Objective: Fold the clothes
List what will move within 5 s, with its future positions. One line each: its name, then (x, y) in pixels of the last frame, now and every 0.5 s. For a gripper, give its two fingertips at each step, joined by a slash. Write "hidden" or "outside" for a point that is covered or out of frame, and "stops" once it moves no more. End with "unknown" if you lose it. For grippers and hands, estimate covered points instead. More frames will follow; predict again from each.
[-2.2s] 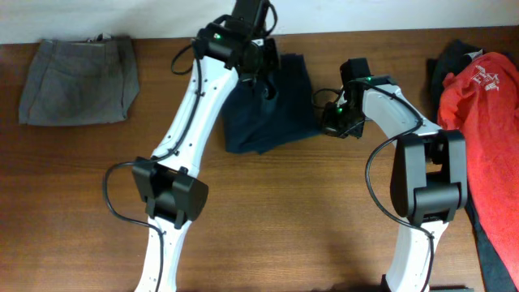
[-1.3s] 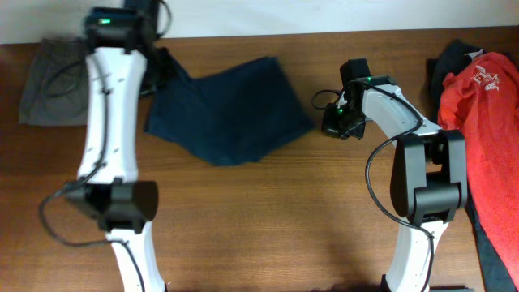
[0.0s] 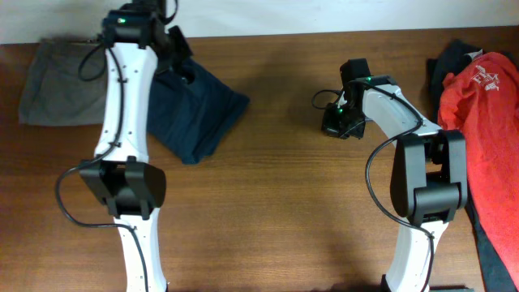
navy blue folded garment: (187, 102) (194, 99) (196, 97) (197, 96) (197, 96) (197, 96) (197, 96) (197, 95) (199, 94) (194, 83) (179, 69)
robot's left gripper: (178, 59)/(178, 59) (211, 58)/(211, 58) (196, 74)/(228, 59) (128, 56)/(167, 34) (111, 81)/(147, 58) (137, 121)/(170, 99) (169, 138)/(193, 119) (170, 125)/(192, 106) (177, 118)/(189, 106) (184, 110)/(184, 110) (160, 56)/(161, 56)
robot's right gripper: (329, 134)/(329, 134) (330, 139)/(330, 139) (330, 140)/(331, 140) (330, 140)/(331, 141) (320, 141)/(345, 148) (334, 111)/(369, 124) (329, 112)/(363, 125) stops

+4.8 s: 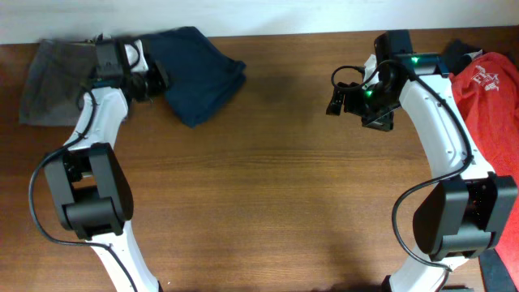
navy blue folded garment: (188, 73) (166, 62) (144, 52) (103, 50) (66, 30) (72, 51) (82, 65) (84, 68) (82, 70) stops
robot's left gripper: (171, 76)/(171, 76) (147, 54)/(148, 53) (132, 45)/(133, 45) (75, 40)/(76, 40) (45, 24)/(47, 24) (40, 22)/(41, 21) (73, 71)/(74, 70) (96, 85)/(113, 58) (85, 98)/(101, 63) (37, 128)/(46, 87) (44, 131)/(40, 93)

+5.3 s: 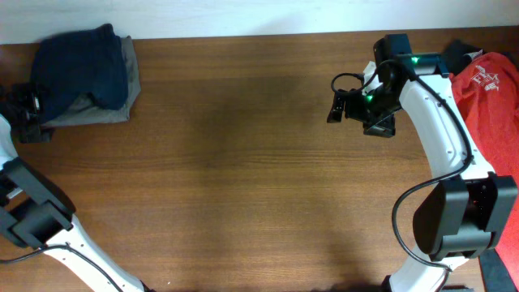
navy blue folded garment: (81, 71) (80, 69) (69, 72) (57, 85) (57, 85) (57, 85) (62, 84) (66, 84) (69, 91) (68, 96) (68, 96)
gray folded garment: (79, 82) (79, 82) (79, 82) (79, 82) (79, 82) (79, 82) (84, 81) (88, 81) stops
robot's left gripper: (54, 127)/(47, 92) (48, 108)/(46, 98) (25, 92)/(25, 91) outside/(4, 88) (8, 107)/(21, 80) (77, 138)/(91, 103) (81, 123)/(91, 92) (108, 96)/(109, 91) (111, 102)/(122, 75) (49, 31)/(49, 31) (52, 72)/(52, 72)

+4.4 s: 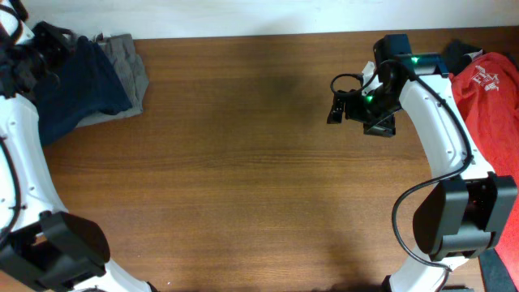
robot's left gripper: (65, 44)/(72, 35) (44, 57)/(44, 57) (62, 90)/(62, 90) (53, 53)/(53, 53) (97, 96)/(97, 96) (63, 48)/(64, 47) (36, 84)/(37, 83) (43, 62)/(44, 61) (95, 64)/(97, 63) (99, 23)/(100, 23) (117, 91)/(117, 91)

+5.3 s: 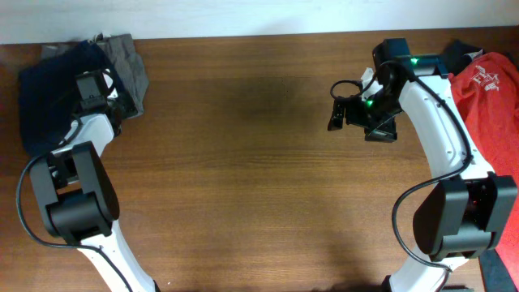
robot's left gripper: (120, 103)/(120, 103) (71, 87)/(71, 87) (72, 124)/(72, 124) (43, 108)/(43, 108) (36, 146)/(40, 143) (2, 118)/(37, 95) (26, 85)/(69, 75) (81, 101)/(109, 96) stops
robot's right gripper: (330, 128)/(365, 138) (330, 128)/(365, 138) (330, 128)/(365, 138) (330, 128)/(365, 138) (330, 128)/(365, 138) (327, 123)/(362, 135) (344, 137)/(386, 141) (351, 222)/(395, 198) (396, 242)/(447, 221) (396, 241)/(448, 220) (411, 226)/(468, 219)

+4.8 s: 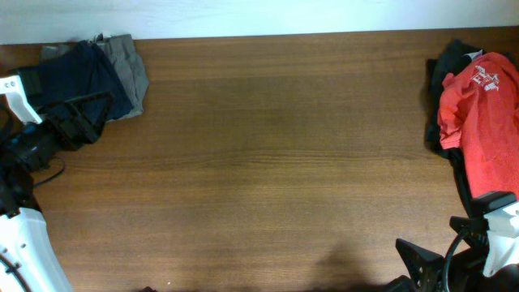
robot's left gripper: (82, 100)/(110, 96) (82, 100)/(110, 96) (82, 100)/(111, 96) (82, 100)/(110, 96) (82, 100)/(111, 96) (82, 100)/(111, 96) (82, 101)/(110, 96) (99, 112)/(131, 103) (133, 129)/(184, 132) (142, 172)/(187, 175) (137, 186)/(181, 186)
robot's right gripper: (396, 241)/(448, 220) (412, 204)/(470, 205) (368, 185)/(414, 176) (359, 178)/(403, 168) (366, 177)/(408, 175) stops

